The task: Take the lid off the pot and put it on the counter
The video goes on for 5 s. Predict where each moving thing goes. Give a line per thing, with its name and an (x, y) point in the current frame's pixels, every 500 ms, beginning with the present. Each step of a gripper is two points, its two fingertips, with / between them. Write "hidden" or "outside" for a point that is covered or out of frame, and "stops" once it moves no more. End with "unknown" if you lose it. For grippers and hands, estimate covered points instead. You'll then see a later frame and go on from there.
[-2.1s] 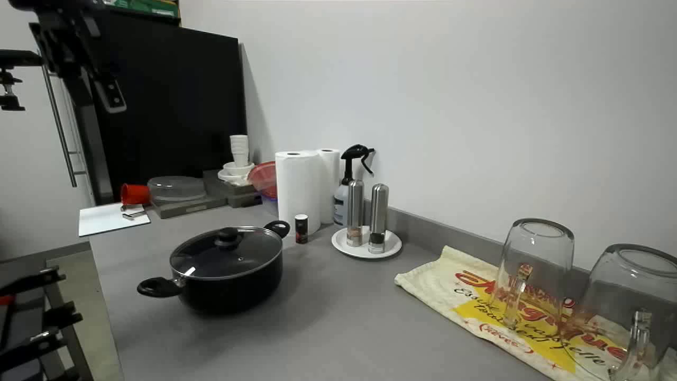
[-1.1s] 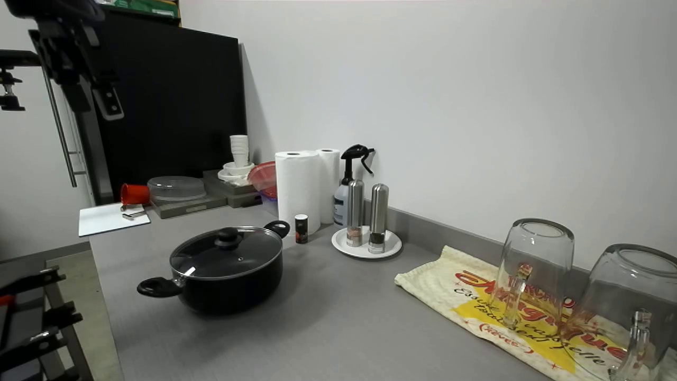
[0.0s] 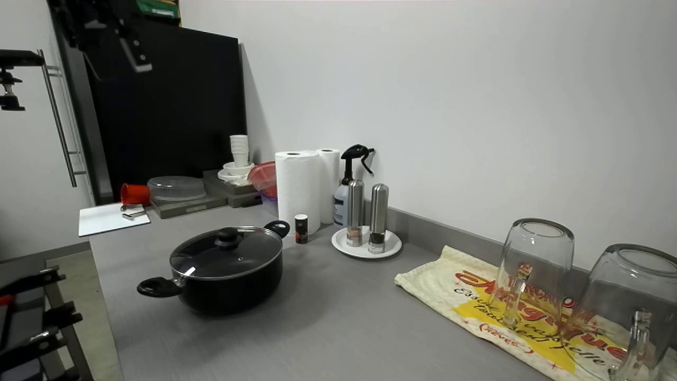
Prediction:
gripper: (144, 69)/(111, 79) (193, 57)/(154, 69) (216, 97)/(182, 98) (210, 134)/(186, 124) (208, 174)/(185, 164) (213, 192)/(191, 181) (223, 204)/(202, 192) (240, 206)/(219, 195) (236, 221)/(215, 209) (238, 232)/(216, 221) (237, 230)/(216, 219)

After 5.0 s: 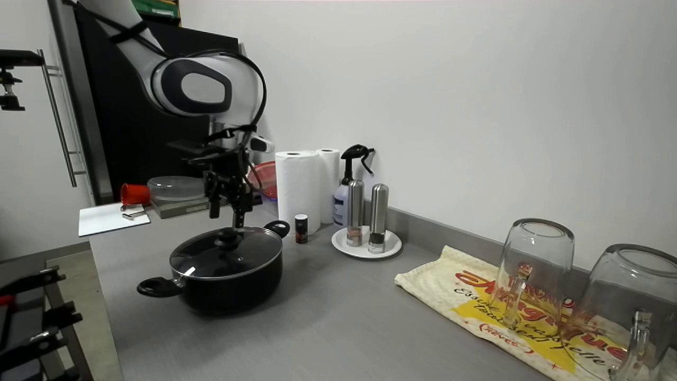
glass pot lid with black knob: (226, 252) (226, 252) (226, 252) (226, 252) (226, 252) (226, 252) (228, 249) (233, 236) (240, 214) (248, 207) (263, 208)
gripper: (237, 230)/(216, 219) (234, 225)/(212, 215) (232, 230)/(210, 220) (236, 228)/(214, 218) (234, 240)/(213, 228) (231, 240)/(220, 234) (231, 240)/(220, 234) (239, 221)/(227, 216) (242, 196)/(230, 192) (242, 184)/(231, 181) (251, 183)/(240, 179)

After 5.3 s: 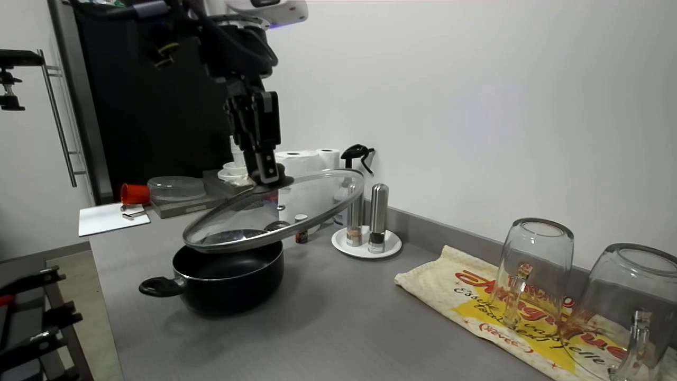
glass pot lid with black knob: (274, 210) (281, 255) (289, 300) (315, 315) (325, 322) (320, 323) (322, 335) (324, 346) stops
gripper: (272, 182)/(260, 178) (281, 236)/(267, 228) (290, 273)/(276, 260) (314, 291)/(301, 275) (326, 301)/(312, 285) (320, 306)/(307, 290) (321, 324)/(309, 307) (326, 335)/(315, 317) (322, 345)/(311, 327) (323, 343)/(312, 325) (326, 346)/(309, 319)

